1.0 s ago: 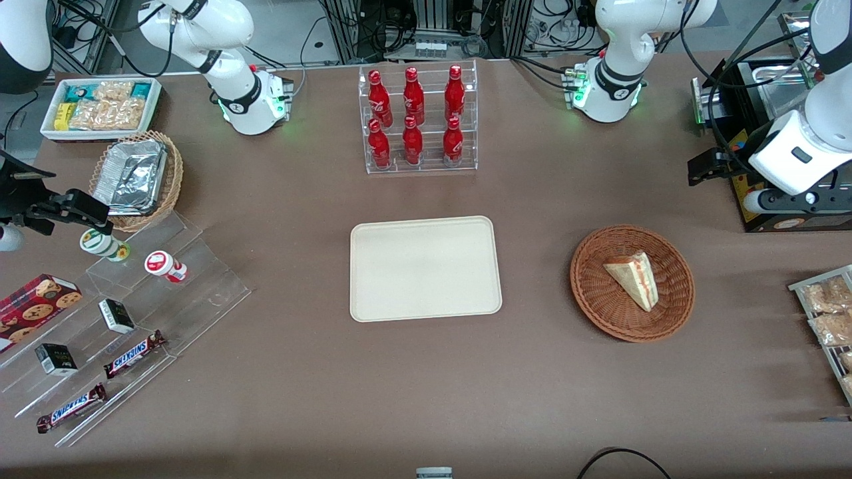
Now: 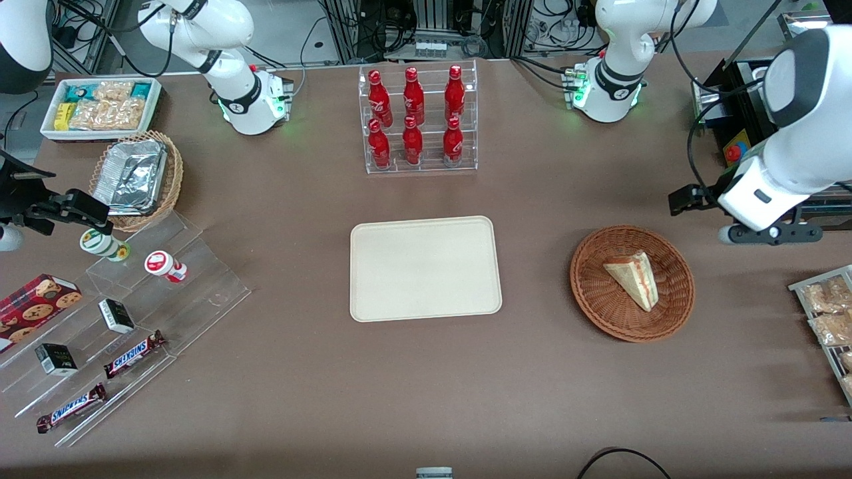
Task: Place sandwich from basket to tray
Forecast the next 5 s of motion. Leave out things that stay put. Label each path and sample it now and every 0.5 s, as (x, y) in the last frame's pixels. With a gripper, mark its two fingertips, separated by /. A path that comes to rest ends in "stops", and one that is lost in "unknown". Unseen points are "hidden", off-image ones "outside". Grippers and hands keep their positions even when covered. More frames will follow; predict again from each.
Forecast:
triangular sandwich: (634, 278) (634, 278) (634, 278) (634, 278) (634, 278) (634, 278) (634, 278) (624, 280) (584, 275) (520, 270) (463, 267)
gripper: (674, 212)/(723, 210) (654, 238)/(696, 229) (644, 260)/(675, 240) (637, 270)/(663, 248) (631, 276)/(657, 254) (626, 278)/(652, 256) (631, 272)/(639, 265) (635, 271)/(641, 267) (585, 260)/(590, 258) (517, 248)/(523, 247) (464, 250)/(470, 249)

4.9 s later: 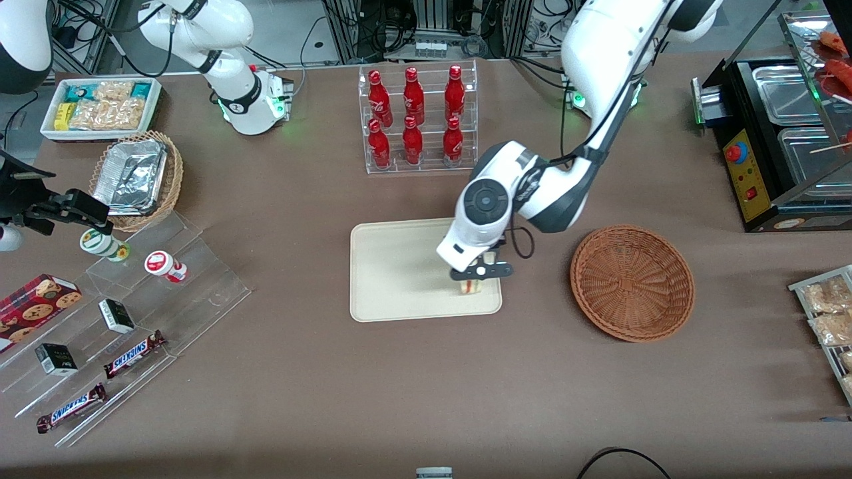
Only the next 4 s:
triangular sandwich: (469, 267) (436, 264) stops
gripper: (471, 249)/(476, 249) (435, 246)/(441, 246) (432, 251)/(438, 250) (432, 255)/(439, 253) (420, 256)/(450, 251) (427, 247)/(467, 240) (481, 237)/(525, 231) (568, 227)/(616, 228) (621, 212)/(670, 213)

